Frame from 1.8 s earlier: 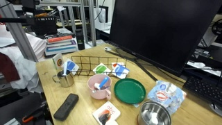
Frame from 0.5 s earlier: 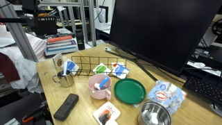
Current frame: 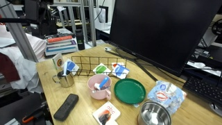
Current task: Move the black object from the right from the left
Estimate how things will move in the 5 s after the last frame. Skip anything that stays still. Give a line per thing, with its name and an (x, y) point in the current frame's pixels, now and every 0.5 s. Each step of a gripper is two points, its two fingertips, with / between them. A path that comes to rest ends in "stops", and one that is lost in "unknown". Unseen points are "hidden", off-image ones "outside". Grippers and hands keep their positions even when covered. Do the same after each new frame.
gripper: (39, 36)/(46, 34) (24, 60)/(44, 56) (22, 65)/(43, 60) (31, 75)/(54, 69) (34, 96)/(60, 89) (37, 94)/(63, 89) (50, 90)/(72, 89) (67, 92)/(85, 95) (67, 93)/(86, 96) (66, 93)/(83, 96) (62, 97)/(79, 102)

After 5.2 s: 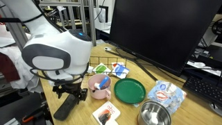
black whiteboard eraser: (66, 107) (67, 108) (67, 109) (70, 108) (69, 107) (64, 102) (73, 81) (95, 66) (100, 65) (103, 56) (102, 48)
gripper: (61, 98)/(78, 102) (61, 100)/(78, 105) (67, 101)/(81, 105) (72, 102)/(81, 105) (73, 99)/(82, 102) (61, 99)/(73, 101) (68, 78)/(81, 77) (89, 64)/(99, 61) (95, 63)/(103, 60) (97, 60)/(105, 57) (96, 44)/(101, 40)

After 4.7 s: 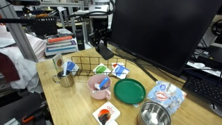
black whiteboard eraser: (104, 51) (99, 45) (97, 42) (97, 42) (96, 44) (96, 49) (97, 54) (97, 59) (97, 61) stops
gripper: (99, 51)/(105, 47) (94, 42)/(98, 38) (94, 44)/(96, 40) (94, 44)/(96, 40) (92, 45)/(93, 41) (94, 51)/(94, 48) (95, 56)/(95, 53) (95, 59)/(95, 55) (95, 58)/(95, 52) (95, 48)/(96, 42) (93, 44)/(94, 38)

